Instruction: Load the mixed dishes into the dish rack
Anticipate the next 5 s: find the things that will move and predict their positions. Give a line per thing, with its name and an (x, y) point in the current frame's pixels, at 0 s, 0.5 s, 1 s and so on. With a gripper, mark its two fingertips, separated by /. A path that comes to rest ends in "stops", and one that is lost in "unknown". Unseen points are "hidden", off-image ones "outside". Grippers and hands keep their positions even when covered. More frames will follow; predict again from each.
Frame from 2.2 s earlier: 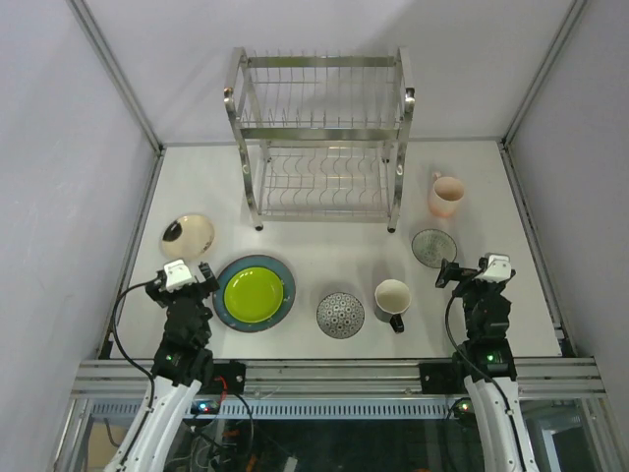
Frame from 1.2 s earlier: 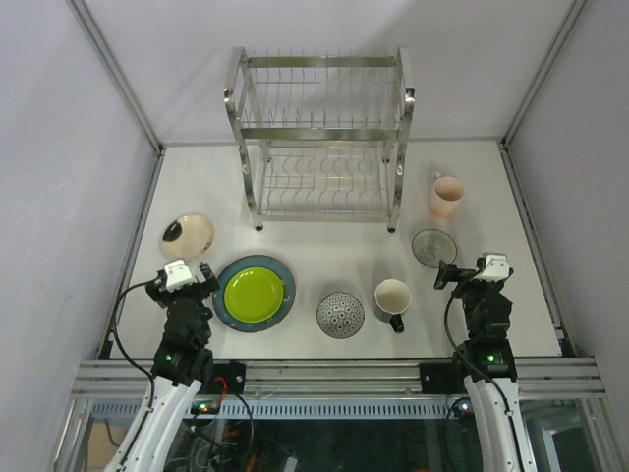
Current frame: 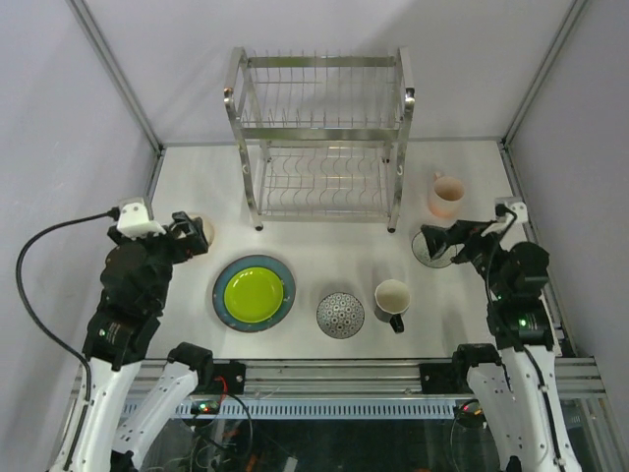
robot's left gripper: (160, 226)/(200, 217) (185, 229)/(222, 223) (190, 230)/(226, 221) (202, 213)/(235, 202) (219, 188)/(252, 180) (219, 185)/(251, 177) (217, 185)/(250, 178) (213, 185)/(246, 177) (201, 183)/(236, 173) stops
robot's right gripper: (423, 225)/(454, 221) (408, 212)/(425, 208) (418, 173)/(419, 174) (403, 177)/(408, 180) (401, 215)/(412, 218) (408, 249)/(422, 252) (407, 255)/(414, 255) (417, 248)/(417, 248) (409, 250)/(409, 250) (412, 255)/(416, 255) (418, 257)/(418, 257)

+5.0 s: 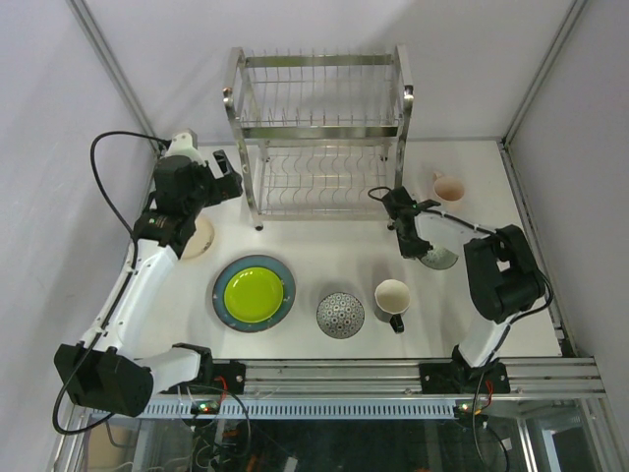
pale green patterned bowl: (435, 250) (389, 231) (330, 230) (303, 203) (290, 179) (284, 168) (286, 163) (289, 166) (290, 173) (272, 174) (267, 173)
two-tier metal dish rack: (320, 139) (320, 139) (320, 139) (320, 139) (320, 139) (320, 139) (320, 139) (320, 139) (320, 141) (315, 151) (314, 151)
robot's left gripper: (205, 185)/(239, 176) (204, 189)/(238, 180) (206, 188)/(239, 179) (214, 189)/(246, 181) (217, 179)/(249, 171) (215, 178)/(248, 170) (222, 178)/(253, 170) (243, 170)/(253, 166) (246, 177)/(254, 177) (241, 193)/(249, 193) (238, 194)/(247, 195)
robot's right gripper: (418, 257)/(418, 257) (374, 230)/(374, 230) (307, 229)/(307, 229) (298, 185)/(298, 185) (286, 165)/(286, 165) (279, 147)/(279, 147) (284, 147)/(284, 147) (288, 147)/(288, 147) (286, 159)/(286, 159) (268, 161)/(268, 161) (262, 149)/(262, 149)

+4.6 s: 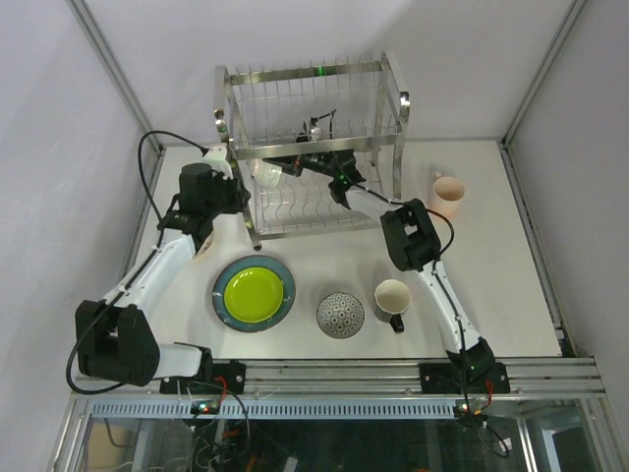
pale green patterned bowl: (267, 173) (267, 173) (267, 173) (270, 170) (280, 164) (284, 163) stops
robot's left gripper: (239, 194)/(248, 194) (237, 194)/(247, 195) (236, 196)/(246, 196) (234, 196)/(243, 196) (228, 177)/(238, 178) (226, 181)/(235, 181) (224, 179)/(234, 179) (219, 194)/(230, 193) (211, 206)/(224, 204) (209, 211)/(222, 208) (206, 211)/(221, 208)
robot's right gripper: (264, 157)/(264, 157) (264, 156)/(264, 156) (263, 161)/(263, 161) (264, 161)/(264, 161) (276, 156)/(277, 156) (281, 166)/(287, 170) (285, 164)/(292, 169) (278, 165)/(283, 170) (268, 200)/(273, 205) (258, 253)/(263, 256) (287, 287)/(297, 284)

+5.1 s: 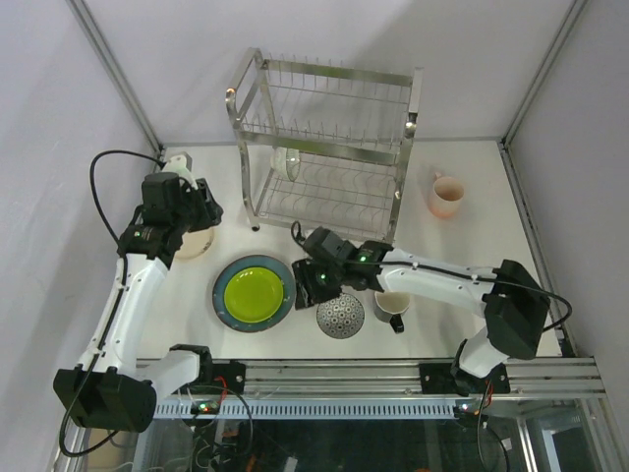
black-and-white floral bowl: (340, 315) (340, 315) (340, 315) (330, 303) (317, 288) (303, 274) (290, 244) (278, 216) (271, 189) (269, 187) (273, 192)
robot's left gripper: (206, 213)/(221, 209) (205, 213)/(220, 209) (204, 216)/(220, 212) (204, 217)/(220, 213) (207, 218)/(222, 214) (208, 214)/(223, 210) (206, 202)/(222, 199) (208, 203)/(224, 200) (209, 201)/(225, 198) (206, 196)/(221, 193) (202, 188)/(219, 184)
robot's right gripper: (297, 307)/(309, 303) (316, 323)/(328, 319) (316, 325)/(325, 322) (324, 320)/(327, 318) (313, 290)/(313, 290) (293, 264)/(293, 264) (276, 233)/(276, 233) (283, 201)/(283, 201) (274, 171)/(274, 171) (276, 169)/(276, 169) (282, 176)/(282, 176)

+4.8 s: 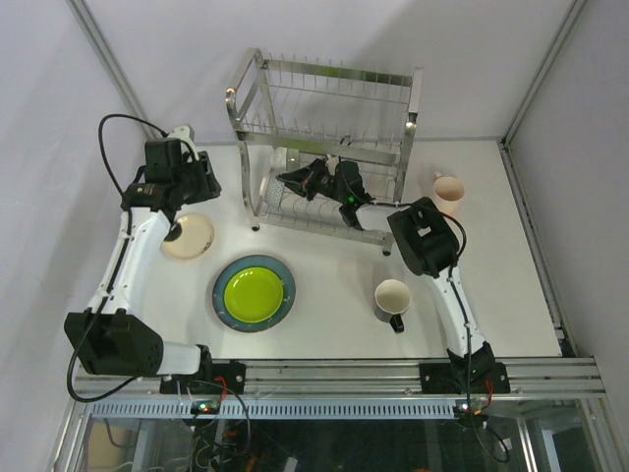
robot's left gripper: (203, 190)/(219, 187) (199, 188)/(220, 183) (192, 190)/(220, 183) (191, 191)/(219, 184) (187, 192)/(216, 185) (192, 223)/(221, 215) (213, 235)/(242, 226) (235, 242)/(257, 236) (288, 258)/(309, 259) (297, 259)/(318, 259) (294, 260)/(314, 261)
robot's right gripper: (280, 175)/(280, 175) (281, 179)/(281, 179) (280, 181)/(280, 181) (280, 179)/(284, 185) (279, 172)/(285, 179) (271, 195)/(278, 201) (268, 256)/(278, 257) (313, 283)/(327, 281) (394, 285)/(410, 288) (406, 297)/(421, 302) (397, 294)/(408, 297)

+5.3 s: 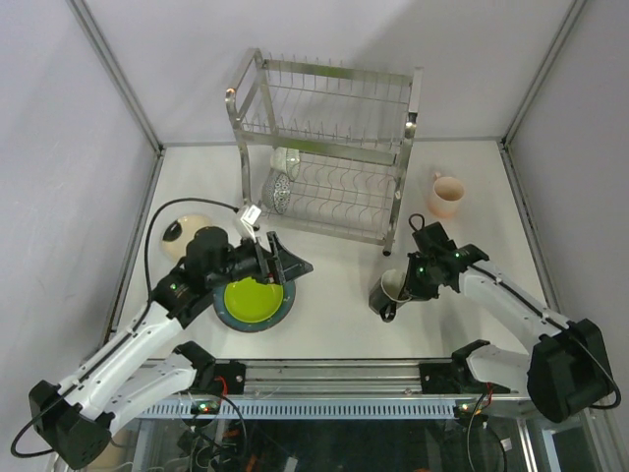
black mug with white interior: (390, 294) (365, 262) (338, 230) (317, 220) (303, 217) (302, 215) (304, 215) (312, 227) (333, 213) (358, 189) (366, 191)
robot's left gripper: (292, 264)/(312, 266) (308, 269)/(317, 270) (314, 264)/(315, 267) (322, 250)/(321, 250) (323, 243)/(316, 242) (322, 242)/(320, 242) (322, 242)/(321, 241) (324, 251)/(324, 250) (342, 237)/(345, 236) (361, 207)/(365, 207) (368, 211)/(371, 210)
robot's right gripper: (402, 298)/(403, 298) (380, 267)/(381, 267) (346, 226)/(346, 226) (315, 222)/(316, 223) (305, 214)/(305, 214) (308, 212)/(308, 212) (308, 213)/(310, 213) (340, 230)/(348, 229) (390, 235)/(403, 236) (422, 238)/(438, 241) (428, 247)/(445, 249)

